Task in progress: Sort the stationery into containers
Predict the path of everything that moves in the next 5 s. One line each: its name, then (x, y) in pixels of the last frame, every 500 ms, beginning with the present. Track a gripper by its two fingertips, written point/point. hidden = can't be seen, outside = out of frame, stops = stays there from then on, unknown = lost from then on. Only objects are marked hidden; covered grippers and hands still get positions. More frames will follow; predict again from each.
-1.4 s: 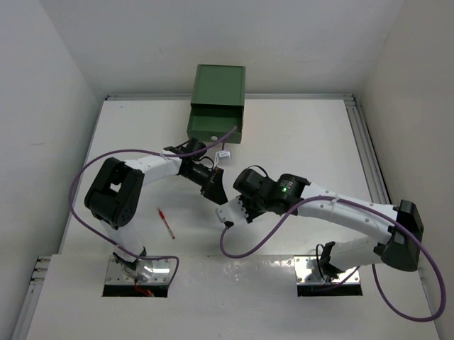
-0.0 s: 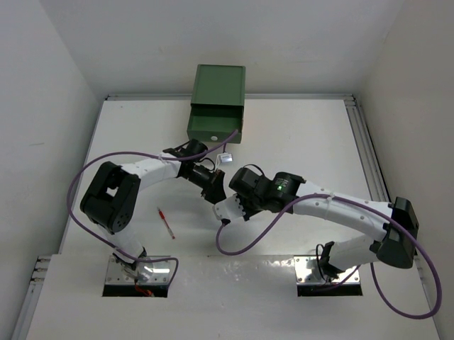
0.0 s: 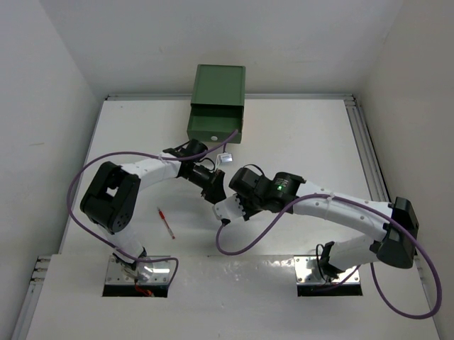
robot's right gripper: (253, 197)/(253, 196) (252, 195)/(251, 194) (252, 197)/(251, 196) (251, 198)/(251, 197) (251, 199)/(250, 198) (250, 200)/(250, 199) (250, 201)/(249, 200) (249, 202)/(248, 201) (248, 203)/(247, 202) (247, 204)/(246, 203) (237, 208)/(236, 206)

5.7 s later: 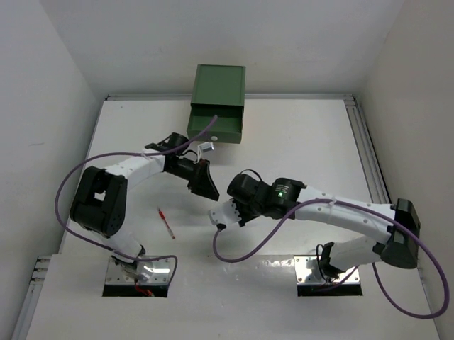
robot's left gripper: (219, 196)/(219, 199) (201, 166)/(202, 172) (215, 164)/(216, 172) (222, 168)/(222, 175) (223, 169)/(222, 177) (227, 178)/(227, 181) (226, 178)/(226, 179) (226, 178)/(226, 179) (230, 180)/(230, 181) (232, 181)/(232, 182) (234, 181)/(234, 182)
robot's right gripper: (246, 204)/(246, 202) (257, 201)/(257, 199) (248, 190)/(248, 189) (247, 190)/(247, 188) (247, 189)/(247, 188) (246, 188)/(246, 187) (246, 187)/(246, 186) (248, 189)/(248, 187) stops

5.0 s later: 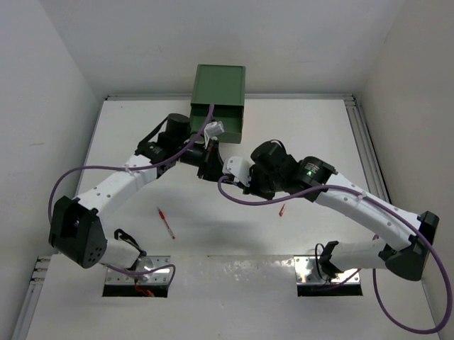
blue pen: hidden hidden hidden hidden hidden hidden hidden hidden (243, 169) (231, 154) (224, 107)
robot's left gripper: (234, 181)/(234, 182) (235, 183)/(235, 184) (236, 183)/(236, 184) (236, 183)/(236, 184) (236, 183)/(236, 184) (236, 183)/(236, 186) (225, 174)/(225, 180) (191, 142)/(198, 156) (202, 150)/(205, 173) (213, 152)/(214, 169) (173, 131)/(183, 145)
robot's right gripper: (251, 191)/(251, 190) (252, 192)/(252, 191) (252, 192)/(252, 191) (252, 192)/(252, 191) (252, 192)/(252, 191) (246, 190)/(246, 188) (240, 182)/(241, 180) (255, 183)/(255, 182) (239, 176)/(240, 176) (233, 168)/(233, 168) (227, 109)/(227, 107)

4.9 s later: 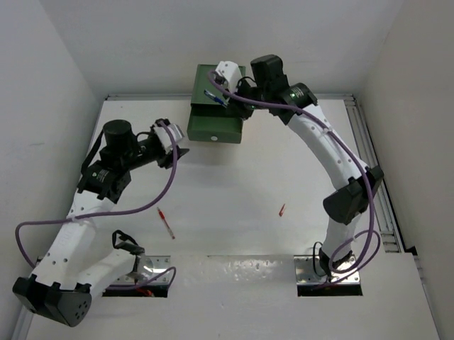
blue pen: (226, 106) (216, 111) hidden hidden hidden hidden hidden hidden hidden hidden hidden
red pen: (166, 223) (166, 223) (166, 223) (166, 223) (166, 223) hidden hidden (200, 200) (220, 167) (217, 153) (209, 150)
robot's left gripper: (181, 135)/(189, 149) (160, 133)/(172, 145) (157, 137)/(171, 149) (169, 171)/(170, 185) (168, 219)/(162, 231) (174, 224)/(169, 230) (176, 226)/(175, 228) (209, 200)/(208, 201) (226, 157)/(226, 158) (221, 143)/(221, 144) (210, 142)/(210, 143)
robot's right gripper: (227, 110)/(228, 109) (219, 114)/(220, 113) (216, 123)/(219, 111) (225, 120)/(233, 106) (268, 165)/(282, 154) (279, 182)/(292, 173) (278, 189)/(290, 182) (281, 188)/(286, 183) (269, 179)/(278, 168) (280, 187)/(282, 182) (284, 203)/(281, 196)

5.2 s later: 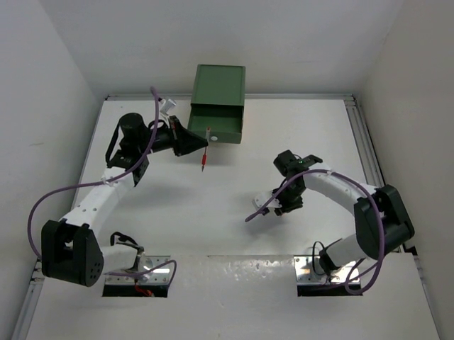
red pen: (206, 149) (204, 153) (199, 150) (195, 143) (194, 140) (205, 169) (223, 206) (234, 215) (233, 211) (231, 206) (231, 204)
red pen cap: hidden hidden hidden hidden (247, 163) (241, 161) (231, 166) (224, 170) stops
robot's left gripper: (207, 142)/(207, 143) (205, 146)/(205, 146) (202, 145)/(202, 145) (197, 139)/(198, 139) (198, 128)/(199, 130) (209, 176)/(209, 178) (226, 216)/(226, 216) (235, 225)/(235, 225) (235, 218)/(234, 219) (234, 215)/(233, 215) (233, 214)/(232, 214)
robot's right gripper: (287, 212)/(282, 205) (282, 214)/(277, 207) (282, 214)/(279, 210) (265, 197)/(265, 196) (242, 163)/(243, 162) (239, 157)/(240, 158) (229, 163)/(229, 163) (222, 166)/(222, 166) (222, 168)/(223, 168) stops

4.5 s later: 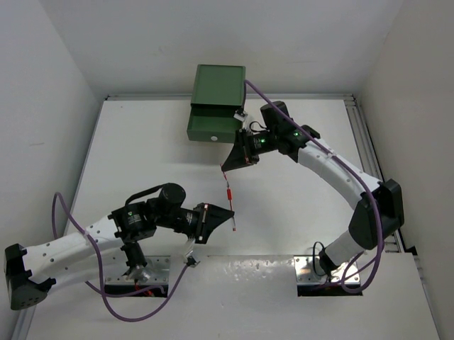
red pen: (231, 205) (231, 204) (232, 202) (232, 202) (232, 202) (232, 201) (233, 200) (233, 197) (230, 190) stops
robot's left gripper: (234, 215)/(233, 215) (234, 214)/(233, 214) (235, 212)/(234, 212) (235, 212)/(234, 212) (235, 212)/(234, 212) (236, 210)/(234, 211) (236, 208)/(235, 208) (237, 206)/(236, 206) (235, 198)/(234, 198) (234, 200)/(233, 200) (234, 202)/(233, 202)
robot's right gripper: (222, 168)/(223, 168) (223, 169)/(224, 169) (224, 169)/(224, 169) (225, 169)/(225, 169) (224, 169)/(225, 169) (224, 170)/(225, 170) (225, 175)/(225, 175) (226, 176)/(227, 176) (224, 184)/(229, 180) (220, 175)/(227, 171) (215, 172)/(222, 169)

